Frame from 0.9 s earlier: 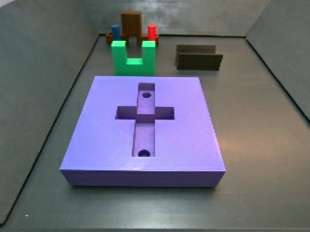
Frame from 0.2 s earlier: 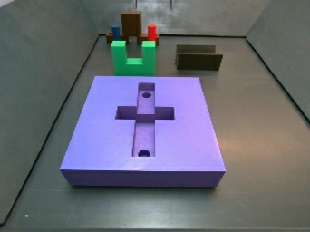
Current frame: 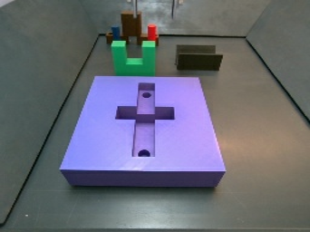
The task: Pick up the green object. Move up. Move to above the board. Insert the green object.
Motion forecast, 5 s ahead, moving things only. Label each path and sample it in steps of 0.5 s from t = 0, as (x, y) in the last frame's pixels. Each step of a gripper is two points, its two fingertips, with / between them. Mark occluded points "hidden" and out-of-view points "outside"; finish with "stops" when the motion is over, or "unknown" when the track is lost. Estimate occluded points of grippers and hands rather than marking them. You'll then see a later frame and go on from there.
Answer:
green U-shaped block: (134, 60) (134, 60) (134, 60) (134, 60) (134, 60) (134, 60) (135, 58) (137, 53) (136, 42) (136, 32) hidden
gripper: (172, 17)/(137, 16) (171, 33)/(136, 31) (170, 45)/(135, 44) (168, 54)/(134, 51) (168, 54)/(134, 52) (158, 57)/(143, 56) (157, 57)/(143, 56) (158, 55)/(143, 54) (159, 57)/(144, 56) (160, 27)/(143, 26) outside

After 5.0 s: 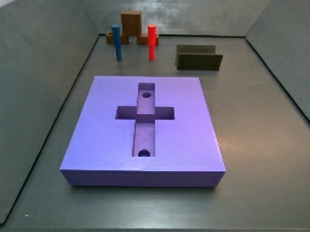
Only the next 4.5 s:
green U-shaped block: hidden hidden (119, 0) (136, 21) (156, 63) (156, 82) (148, 86) (143, 91) (143, 98) (144, 105)
gripper: outside outside outside outside (197, 51)/(171, 52) (192, 75)/(168, 75) (181, 81)/(158, 81) (176, 83)/(153, 83) (180, 93)/(157, 93) (175, 104)/(154, 104)

